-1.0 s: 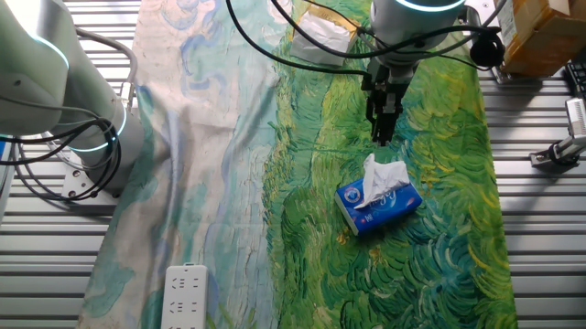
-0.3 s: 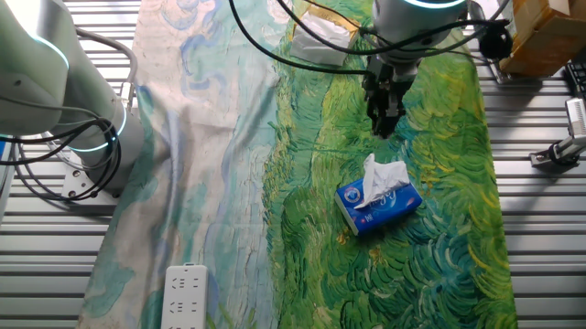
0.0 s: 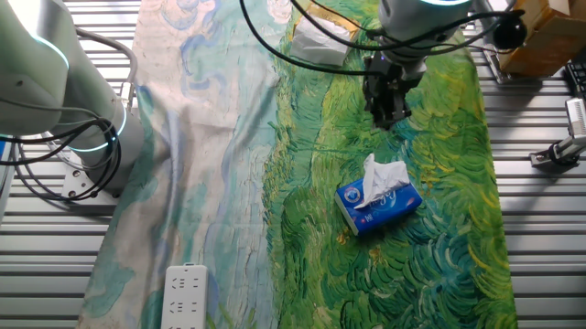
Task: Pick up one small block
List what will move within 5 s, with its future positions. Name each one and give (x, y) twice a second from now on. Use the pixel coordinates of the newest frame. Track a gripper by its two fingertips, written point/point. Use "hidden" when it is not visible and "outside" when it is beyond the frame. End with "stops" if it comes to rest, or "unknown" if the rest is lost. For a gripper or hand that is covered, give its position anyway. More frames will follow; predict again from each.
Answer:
gripper: (369, 107)/(377, 128) (372, 117)/(372, 118) (373, 117)/(374, 117) (385, 99)/(388, 107) (383, 97)/(390, 113) stops

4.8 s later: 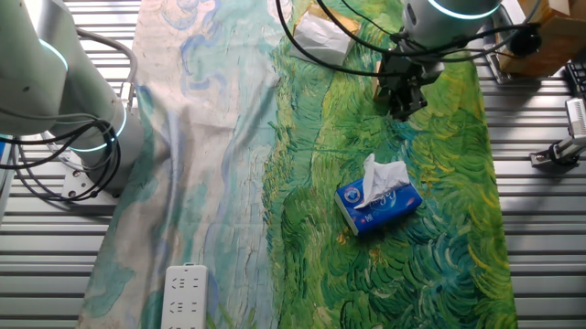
small wooden block: (388, 81) (388, 81) (388, 81) (388, 81) (388, 81) (388, 81) (388, 81) (388, 81) (389, 83) (390, 82) (392, 67)
gripper: (384, 97)/(390, 113) (383, 99)/(390, 117) (385, 80)/(397, 107) (398, 64)/(405, 90) (400, 54)/(406, 88) (400, 55)/(402, 88) (396, 55)/(397, 86) (391, 59)/(393, 89) (390, 64)/(393, 91) (392, 66)/(396, 88) (396, 47)/(404, 70)

